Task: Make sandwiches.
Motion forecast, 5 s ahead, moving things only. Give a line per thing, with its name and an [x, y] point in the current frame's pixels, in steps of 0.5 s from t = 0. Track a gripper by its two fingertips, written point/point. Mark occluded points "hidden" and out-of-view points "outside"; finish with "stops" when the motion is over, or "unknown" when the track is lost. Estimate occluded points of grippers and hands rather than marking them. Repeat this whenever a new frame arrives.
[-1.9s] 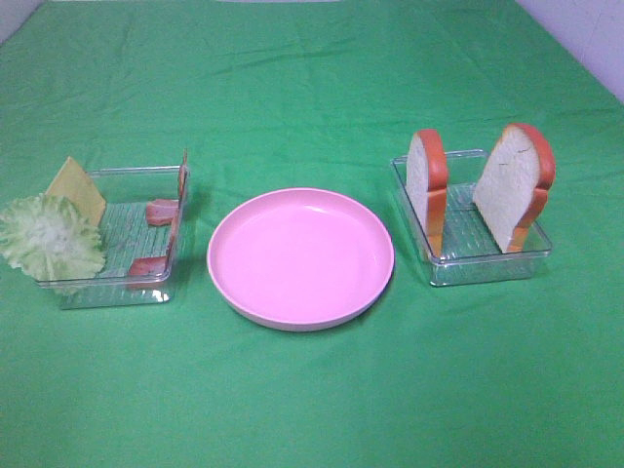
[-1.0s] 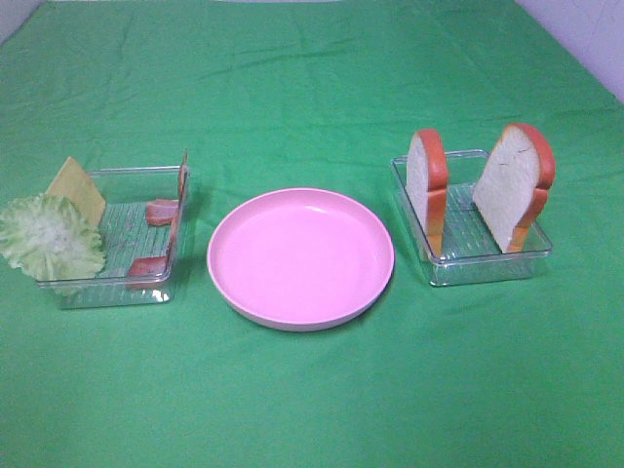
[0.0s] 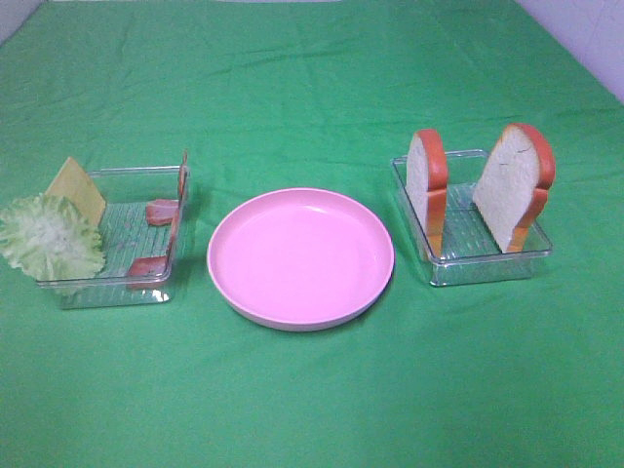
white bread slice: [427, 191] [427, 191] [427, 191] [427, 191] [422, 183] [402, 154] [383, 126] [349, 131] [286, 204] [274, 225] [296, 238]
right gripper: outside [598, 133]/[622, 138] [529, 120]/[586, 124] [436, 123]/[506, 126] [400, 142]/[462, 147] [388, 120]/[439, 123] [376, 99]/[417, 99] [348, 109]/[382, 109] [290, 182]/[322, 189] [278, 203]/[310, 214] [273, 199]/[337, 236]

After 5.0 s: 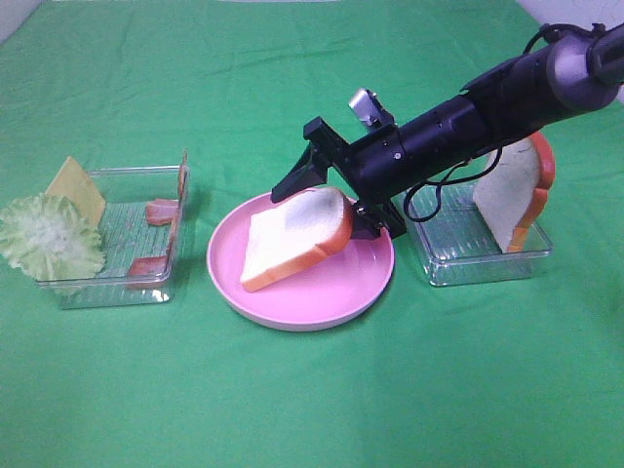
white bread slice: [296, 238] [306, 248] stops
right gripper: [273, 199]/[337, 236] [314, 197]/[375, 207] [385, 172]/[448, 172] [507, 146]/[580, 147] outside outside outside outside outside outside outside

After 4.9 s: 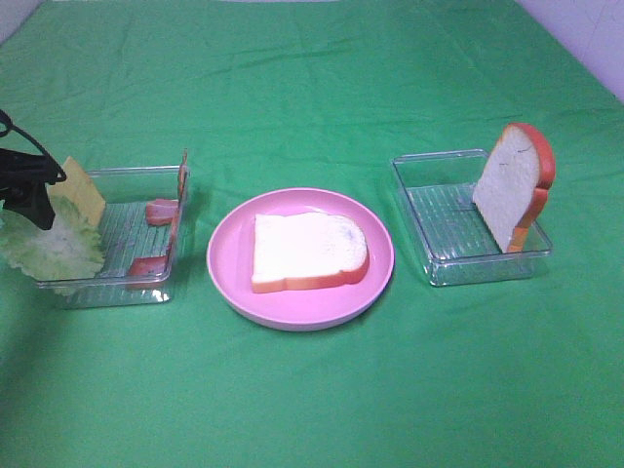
green lettuce leaf: [52, 241] [54, 242] [57, 243] [108, 210] [192, 155] [275, 99] [334, 160] [340, 217] [327, 229] [317, 238] [312, 244]
left gripper: [49, 229]/[0, 234] [45, 229]/[15, 233] [42, 228]/[29, 232] [94, 194]/[89, 198] [181, 138]/[178, 143] [269, 81]/[268, 88] [335, 140]/[333, 148] [337, 203]/[334, 211] [321, 206]/[304, 217] [320, 189]/[277, 206] [314, 138]/[254, 161]

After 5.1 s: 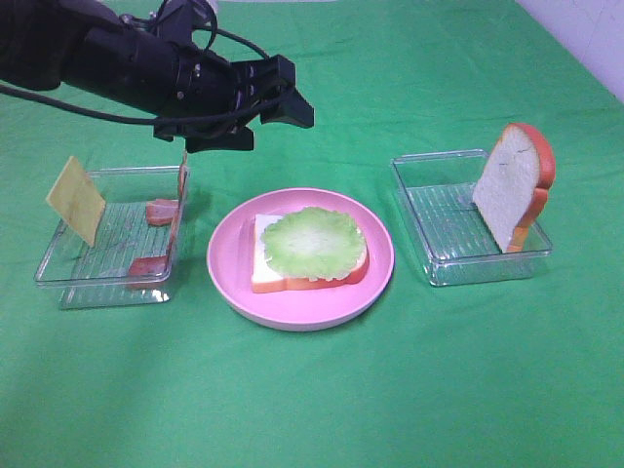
bacon strip: [170, 197] [170, 197] [170, 197] [170, 197] [169, 197] [168, 197] [189, 167] [229, 110] [261, 97] [284, 148] [306, 199]
left gripper: [312, 125]/[252, 149] [276, 134]/[214, 151] [240, 142]/[177, 153] [209, 151]/[150, 156] [199, 163]/[161, 166] [188, 174]/[173, 176] [201, 147]/[196, 149] [233, 87]/[228, 90] [259, 71]/[254, 75] [273, 122]/[269, 125] [288, 173]/[284, 175]

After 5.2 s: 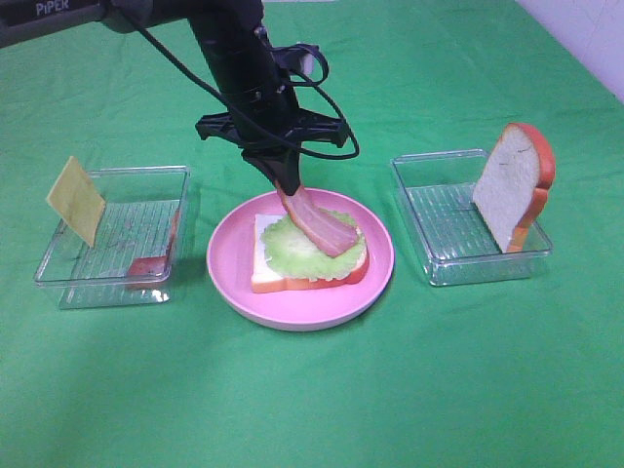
bacon strip: [315, 219] [309, 224] [302, 229] stops
bacon strip: [156, 256] [156, 256] [156, 256] [156, 256] [156, 256] [156, 256] [156, 256] [156, 256] [155, 256] [154, 251] [218, 192]
left gripper: [294, 193]/[290, 195] [305, 169]/[276, 168] [315, 145]/[263, 141] [262, 91]/[201, 90] [188, 120]/[116, 120] [161, 195]/[83, 197] [181, 227]/[111, 229] [190, 250]/[129, 252] [178, 246]/[153, 248] [169, 237]/[163, 238] [218, 172]/[212, 174]

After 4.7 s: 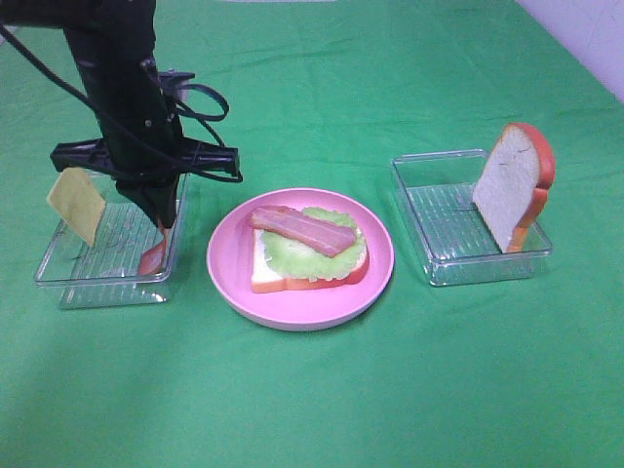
bacon strip: [155, 245] [274, 145] [360, 155] [330, 212] [303, 230] [296, 236] [292, 239] stops
left gripper: [169, 227]/[163, 228] [261, 123]/[255, 127] [354, 131]/[348, 138] [308, 205]/[301, 209] [274, 214]/[268, 216] [287, 196]/[252, 199] [279, 144]/[225, 144] [190, 70]/[129, 73] [71, 87]/[5, 97] [71, 129]/[7, 138] [71, 172]/[9, 179]

